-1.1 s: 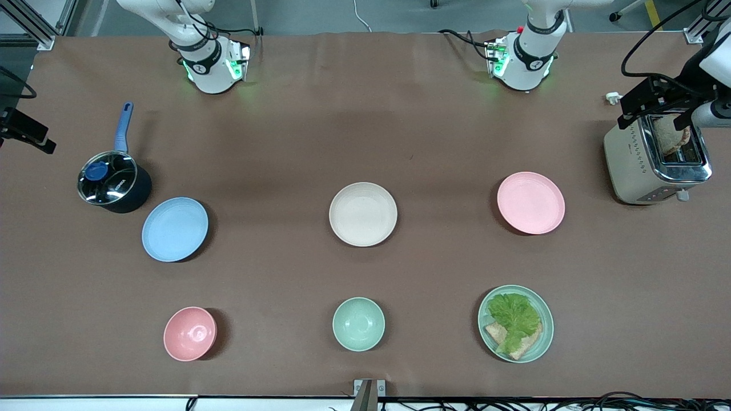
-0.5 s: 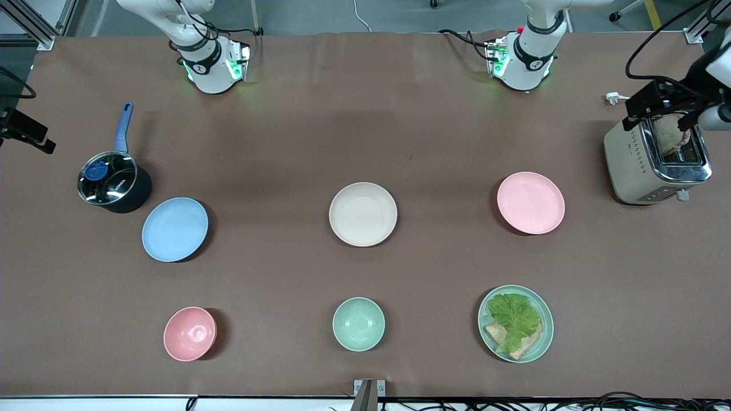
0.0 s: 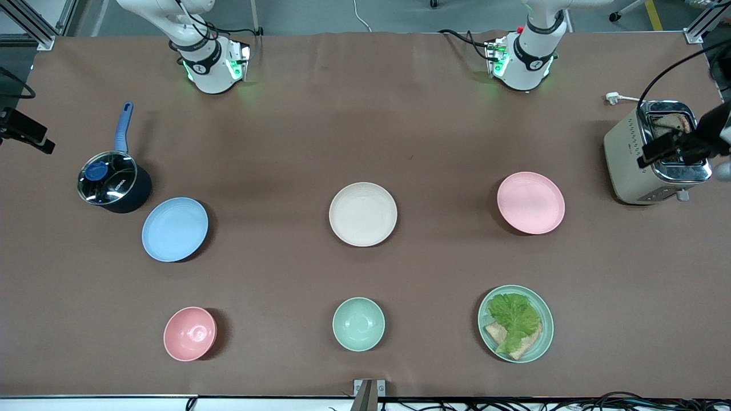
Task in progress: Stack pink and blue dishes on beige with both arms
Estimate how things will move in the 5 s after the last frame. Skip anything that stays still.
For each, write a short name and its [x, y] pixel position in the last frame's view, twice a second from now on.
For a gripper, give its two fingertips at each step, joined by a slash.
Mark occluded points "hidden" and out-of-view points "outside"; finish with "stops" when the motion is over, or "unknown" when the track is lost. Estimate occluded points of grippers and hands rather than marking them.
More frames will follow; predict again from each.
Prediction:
pink plate: [531, 203] [531, 203] [531, 203] [531, 204] [521, 207] [472, 210] [422, 213] [373, 216] [363, 215] [363, 215] hidden
blue plate: [175, 229] [175, 229] [175, 229] [175, 229] [176, 229] [192, 229] [207, 229] [223, 229] [293, 217] [339, 214] [361, 213]
robot's left gripper: [640, 166]/[682, 164] [581, 196]/[611, 197] [560, 201]/[585, 201] [552, 202]/[563, 202] [553, 208]/[555, 208] [485, 210]/[487, 211] [424, 204]/[425, 204] [402, 206]/[403, 206] [390, 206]/[406, 203] [433, 215]/[467, 212] [515, 201]/[556, 202]
robot's right gripper: [2, 145]/[51, 149] [32, 172]/[76, 176] [99, 230]/[129, 230] [133, 236]/[154, 233] [139, 231]/[156, 228] [152, 227]/[156, 227] [141, 230]/[142, 230] [185, 221]/[187, 221] [257, 208]/[259, 208] [309, 206]/[311, 206] [329, 204]/[331, 205]

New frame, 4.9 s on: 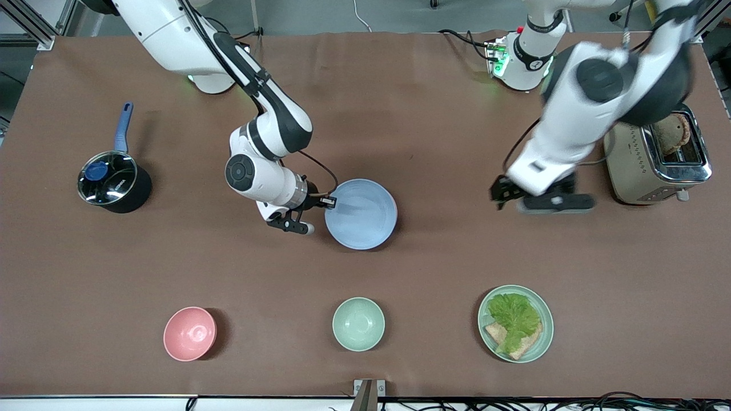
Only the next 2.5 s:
robot's left gripper: [501, 206]/[541, 206] [584, 154]/[631, 155] [642, 125]/[696, 127] [668, 118]/[726, 119] [662, 114]/[718, 115] [653, 116]/[707, 118]
robot's right gripper: [329, 205]/[331, 205] [322, 201]/[334, 204] [204, 187]/[238, 197] [29, 155]/[73, 163] [9, 140]/[58, 146] [8, 141]/[58, 146]

